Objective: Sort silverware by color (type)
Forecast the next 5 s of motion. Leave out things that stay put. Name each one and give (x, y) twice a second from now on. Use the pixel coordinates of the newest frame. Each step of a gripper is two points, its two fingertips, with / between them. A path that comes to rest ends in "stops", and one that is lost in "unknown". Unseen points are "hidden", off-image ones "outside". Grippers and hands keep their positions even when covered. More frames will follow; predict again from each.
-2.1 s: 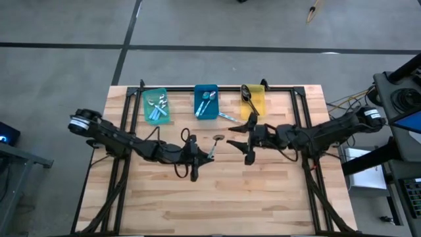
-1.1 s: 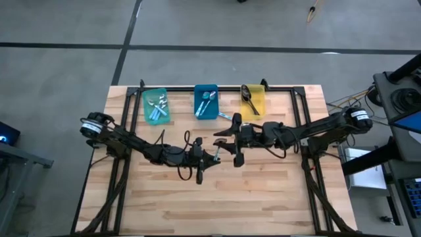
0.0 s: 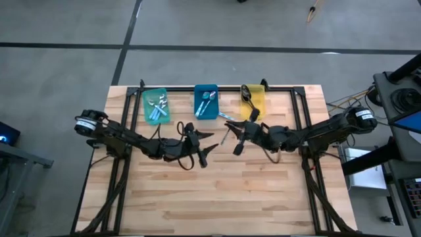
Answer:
metal spoon with light blue handle: (226, 134) (228, 130) (228, 130) (228, 129) (228, 129) (226, 122) (214, 109) (200, 100) (197, 103) (201, 103) (201, 103)
robot's left gripper: (214, 135)/(218, 144) (224, 126)/(230, 135) (228, 123)/(233, 129) (231, 125)/(231, 126) (230, 124)/(230, 124) (226, 120)/(226, 120) (216, 106)/(216, 106) (202, 98)/(203, 98) stops
robot's right gripper: (225, 123)/(225, 123) (232, 118)/(232, 118) (232, 118)/(232, 118) (232, 118)/(232, 118) (231, 119)/(233, 116) (239, 112)/(246, 106) (247, 111)/(253, 105) stops

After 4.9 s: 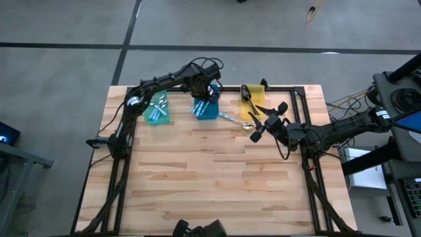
robot's left gripper: (202, 100)/(202, 100) (204, 99)/(205, 99) (203, 102)/(204, 102) (206, 99)/(207, 100) (206, 98)/(206, 98) (204, 100)/(205, 101) (204, 99)/(207, 101) (220, 106)/(222, 111) (212, 122)/(214, 127) (213, 132)/(214, 138) (216, 130)/(218, 136)
robot's right gripper: (249, 112)/(254, 106) (249, 112)/(254, 106) (249, 112)/(254, 106) (249, 112)/(254, 106) (249, 112)/(254, 106) (249, 112)/(254, 106) (249, 112)/(254, 107) (249, 112)/(254, 107) (248, 118)/(252, 113) (243, 123)/(247, 120) (245, 130)/(250, 128)

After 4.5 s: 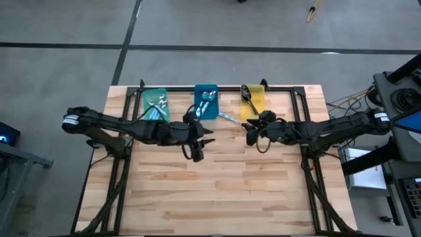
metal spoon with light blue handle: (237, 121) (237, 121) (237, 121) (237, 121) (237, 121) (237, 121) (236, 121) (234, 132) (232, 150) (230, 161) (228, 159)
robot's left gripper: (213, 132)/(214, 138) (216, 130)/(218, 136) (216, 131)/(217, 137) (214, 134)/(215, 140) (214, 134)/(215, 140) (214, 133)/(215, 139) (215, 133)/(216, 139) (212, 140)/(213, 146) (215, 150)/(216, 155) (223, 156)/(223, 161) (223, 156)/(224, 162)
robot's right gripper: (243, 123)/(247, 120) (245, 130)/(250, 128) (251, 128)/(256, 127) (249, 129)/(254, 128) (248, 126)/(253, 125) (248, 127)/(251, 126) (249, 126)/(250, 126) (252, 137)/(252, 137) (246, 156)/(246, 156) (243, 160)/(243, 160) (243, 159)/(243, 158)

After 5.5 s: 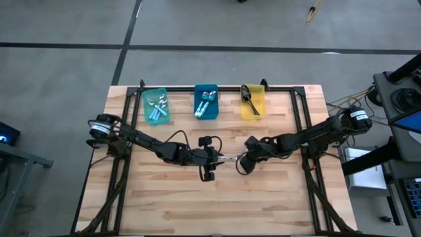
robot's left gripper: (223, 156)/(224, 162) (224, 157)/(224, 162) (216, 164)/(217, 170) (220, 164)/(220, 170) (224, 164)/(225, 170) (224, 163)/(224, 170) (229, 161)/(229, 169) (229, 157)/(228, 164) (226, 156)/(225, 163) (224, 161)/(224, 161) (222, 159)/(222, 159)
robot's right gripper: (243, 158)/(243, 158) (242, 159)/(244, 158) (241, 150)/(243, 146) (245, 152)/(246, 149) (248, 164)/(248, 161) (243, 148)/(244, 145) (243, 153)/(244, 150) (246, 159)/(246, 157) (246, 159)/(246, 156) (246, 159)/(247, 156) (247, 155)/(247, 152)

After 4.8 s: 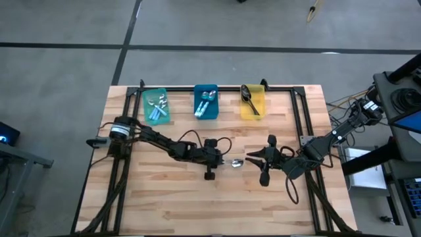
metal spoon with light blue handle: (224, 162) (214, 137) (199, 111) (198, 104) (201, 102) stops
robot's left gripper: (224, 162)/(224, 162) (214, 142)/(214, 143) (204, 112)/(204, 112) (202, 98)/(202, 98) (201, 99)/(201, 100) (202, 101)/(203, 101) (202, 102)/(203, 103) stops
robot's right gripper: (246, 158)/(247, 156) (246, 147)/(247, 144) (252, 129)/(254, 127) (261, 125)/(262, 123) stops

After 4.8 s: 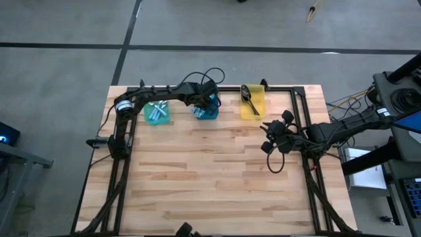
robot's left gripper: (203, 102)/(205, 104) (202, 106)/(205, 109) (199, 145)/(200, 149) (183, 140)/(184, 144) (173, 135)/(174, 138) (169, 132)/(170, 136) (168, 133)/(168, 136) (168, 137)/(168, 140) (169, 144)/(169, 147) stops
robot's right gripper: (261, 126)/(262, 124) (261, 127)/(262, 125) (253, 132)/(254, 130) (241, 144)/(241, 141) (245, 140)/(245, 137) (252, 130)/(252, 129) (260, 126)/(260, 126) (267, 125)/(267, 125) stops

